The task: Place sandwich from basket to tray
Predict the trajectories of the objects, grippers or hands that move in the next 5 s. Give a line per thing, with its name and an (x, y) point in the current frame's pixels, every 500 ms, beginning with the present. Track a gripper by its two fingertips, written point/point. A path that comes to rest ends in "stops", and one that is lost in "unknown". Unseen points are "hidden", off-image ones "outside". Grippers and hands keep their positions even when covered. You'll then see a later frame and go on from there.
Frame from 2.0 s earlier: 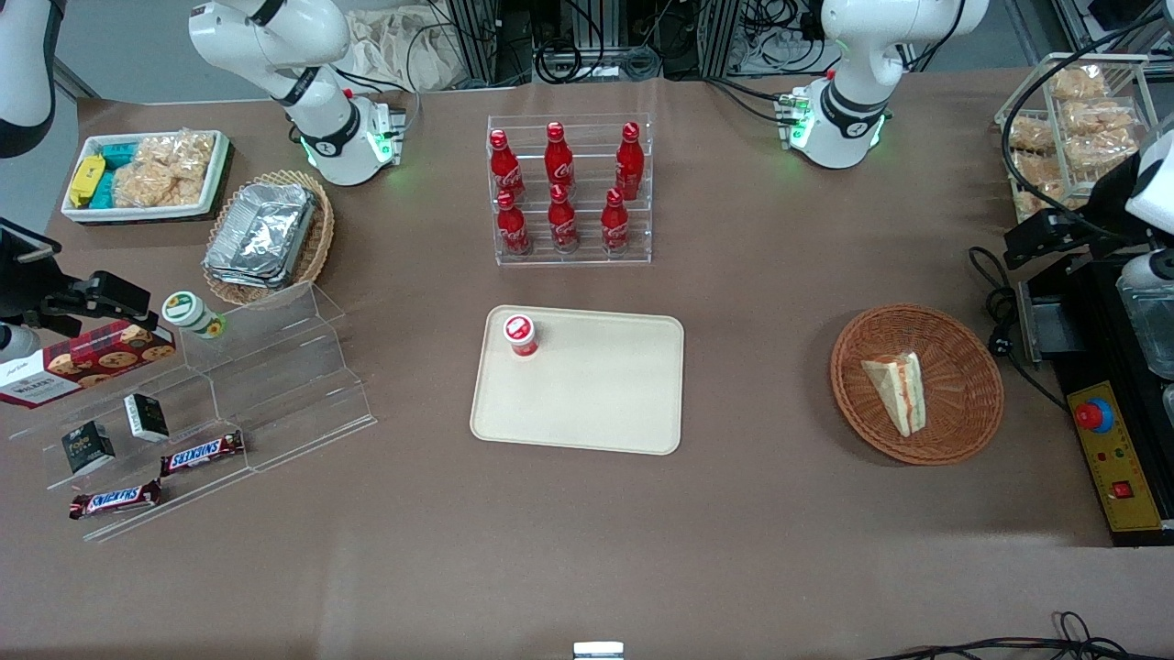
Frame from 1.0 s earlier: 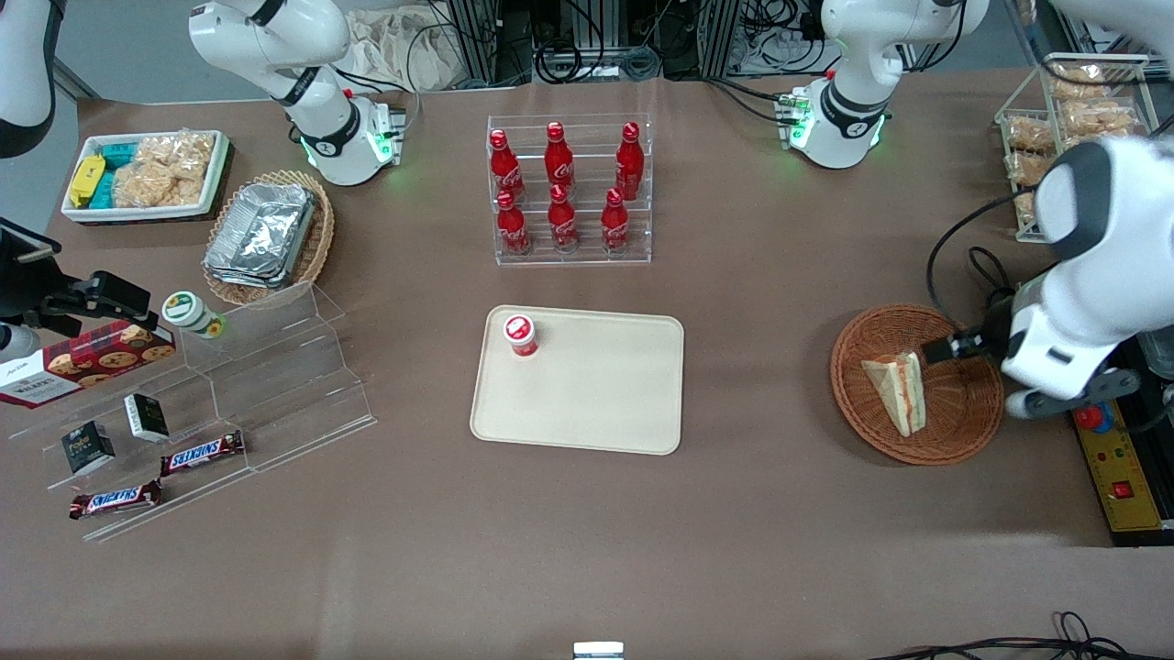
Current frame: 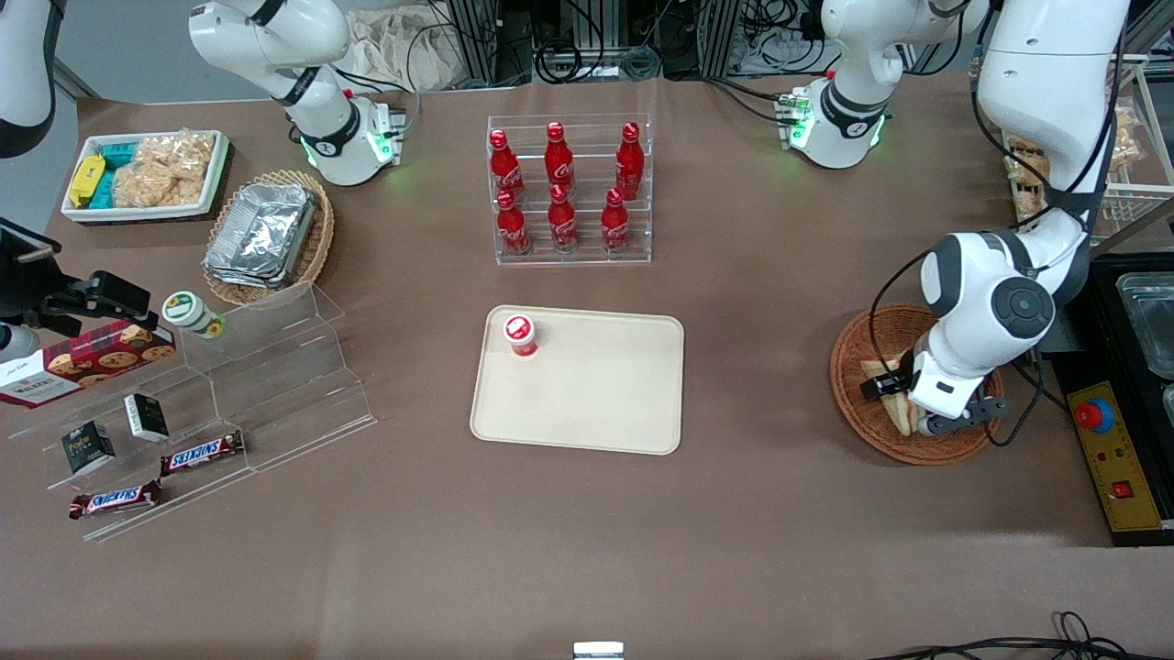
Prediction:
wrapped triangular sandwich: (897, 391) (897, 391) (898, 388) (899, 385) (897, 386) (896, 387) (895, 387) (897, 390) (896, 390) (895, 389) (914, 369)
gripper: (872, 402)/(914, 388) (877, 399)/(912, 389) (884, 400)/(933, 387) (886, 397)/(936, 386) (887, 399)/(936, 387) (877, 422)/(926, 407) (879, 420)/(928, 406) (905, 415)/(956, 399) (888, 405)/(934, 388) (882, 397)/(921, 383) (920, 377)/(931, 374)

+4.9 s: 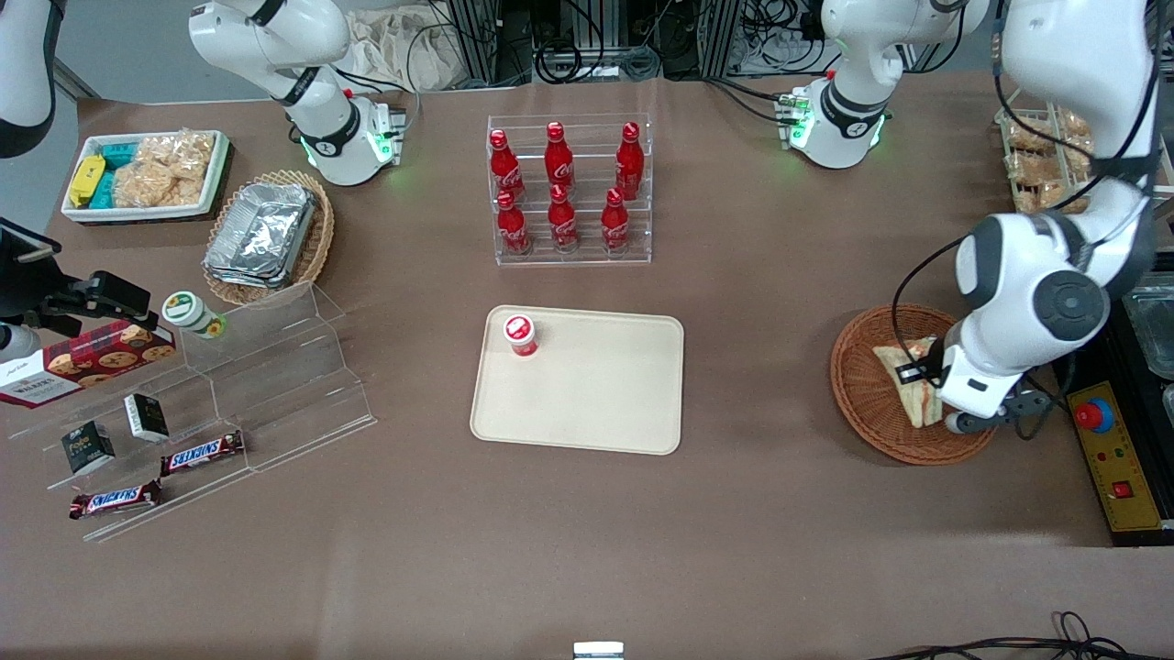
wrapped triangular sandwich: (912, 381) (928, 310) (825, 265) (736, 280) hidden hidden hidden hidden (637, 392) stops
gripper: (911, 384)/(925, 380) (932, 312)/(946, 309) (817, 246)/(829, 243) (691, 281)/(701, 278) (640, 331)/(648, 328) (632, 369)/(640, 365) (637, 389)/(644, 385) (628, 402)/(652, 389) (641, 414)/(689, 383) (766, 395)/(818, 354) (878, 387)/(940, 358)

